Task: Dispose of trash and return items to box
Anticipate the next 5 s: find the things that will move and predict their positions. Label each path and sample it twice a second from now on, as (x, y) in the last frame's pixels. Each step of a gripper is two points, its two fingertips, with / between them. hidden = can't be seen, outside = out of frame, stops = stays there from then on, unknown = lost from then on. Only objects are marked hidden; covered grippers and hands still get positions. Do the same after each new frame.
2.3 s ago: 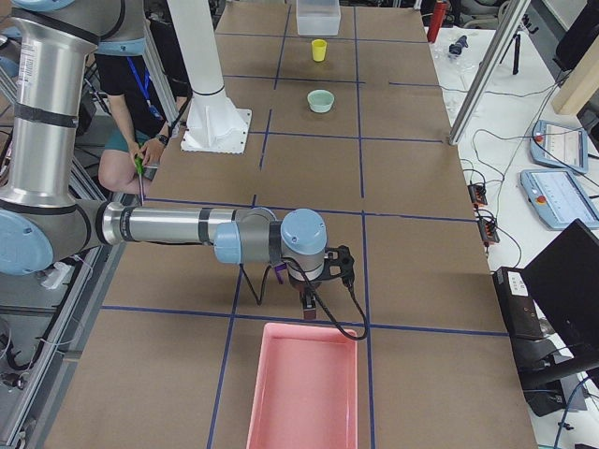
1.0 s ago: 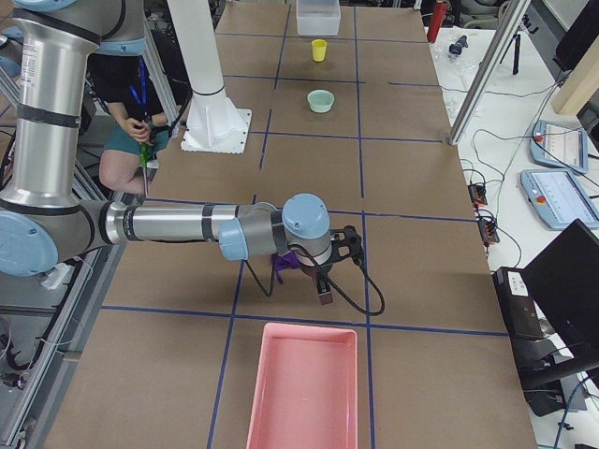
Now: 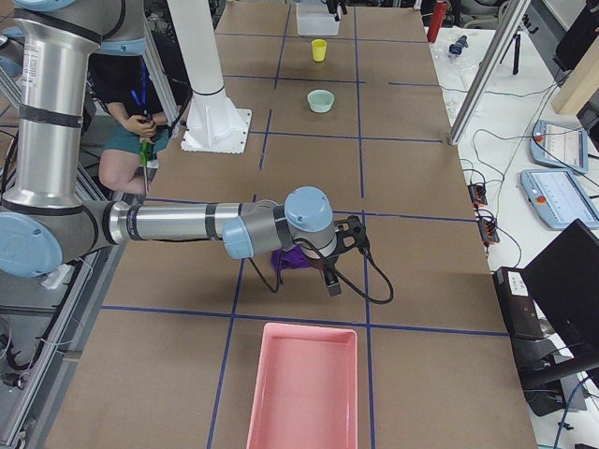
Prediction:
yellow cup: (319, 51) (319, 51) (319, 50) (316, 43) (314, 36) (316, 18) (317, 4) (313, 4) (310, 10) (307, 16) (305, 20)
robot's left gripper: (344, 20)/(337, 26) (330, 36)/(326, 42) (325, 42)/(322, 47) (323, 46)/(323, 46) (317, 38)/(317, 38) (322, 13)/(321, 13) outside outside (312, 8)/(312, 8) (309, 15)/(309, 15) (313, 13)/(306, 16)

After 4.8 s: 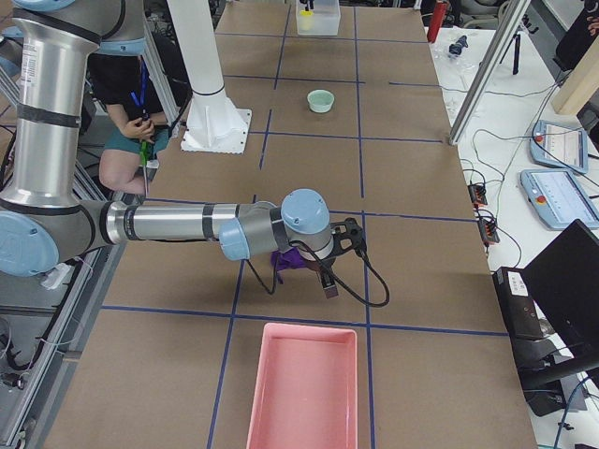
purple cloth: (298, 253) (298, 253) (298, 253) (298, 253) (298, 253) (298, 253) (298, 253) (297, 299) (296, 347) (295, 396) (296, 402)
robot's left gripper: (311, 14)/(307, 16) (318, 10)/(310, 13) (335, 1)/(324, 7) outside/(329, 2) stops
robot's right gripper: (321, 260)/(332, 291) (328, 247)/(340, 277) (327, 228)/(333, 257) (301, 229)/(304, 254) (290, 248)/(293, 267) (287, 261)/(288, 265) (290, 256)/(290, 257) (311, 260)/(311, 261) (312, 319)/(313, 321) (291, 404)/(292, 406) (304, 390)/(308, 401)

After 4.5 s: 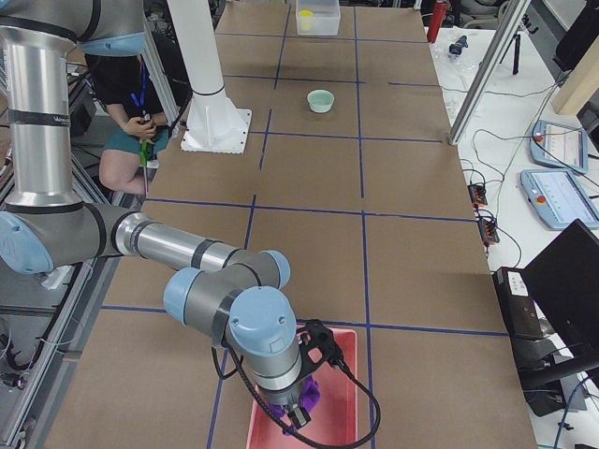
robot's left gripper: outside outside outside/(335, 1) (347, 6)/(341, 12) (331, 43)/(330, 48) (317, 78)/(320, 84) (313, 90)/(316, 95) (316, 98)/(316, 98) (323, 79)/(323, 79) (351, 20)/(351, 21) outside
robot's right gripper: (290, 407)/(292, 410) (307, 384)/(311, 397) (332, 317)/(340, 354) (333, 311)/(341, 348) stops

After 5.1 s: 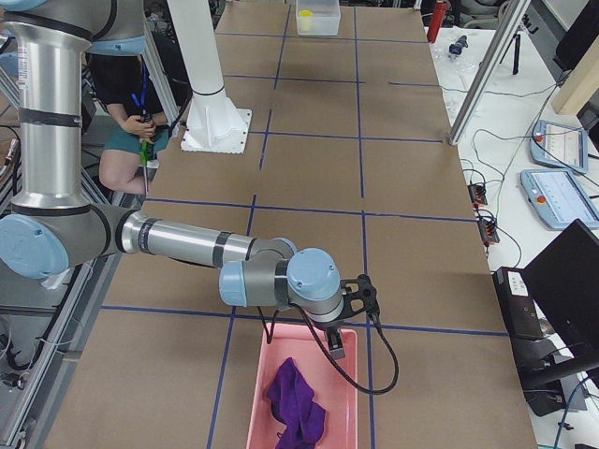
robot's right gripper: (330, 313)/(339, 349) (331, 312)/(341, 348) (332, 311)/(342, 348) (332, 312)/(342, 348) (334, 310)/(343, 346) (327, 311)/(336, 347) (316, 321)/(321, 357) (310, 317)/(314, 353) (313, 314)/(318, 350) stops

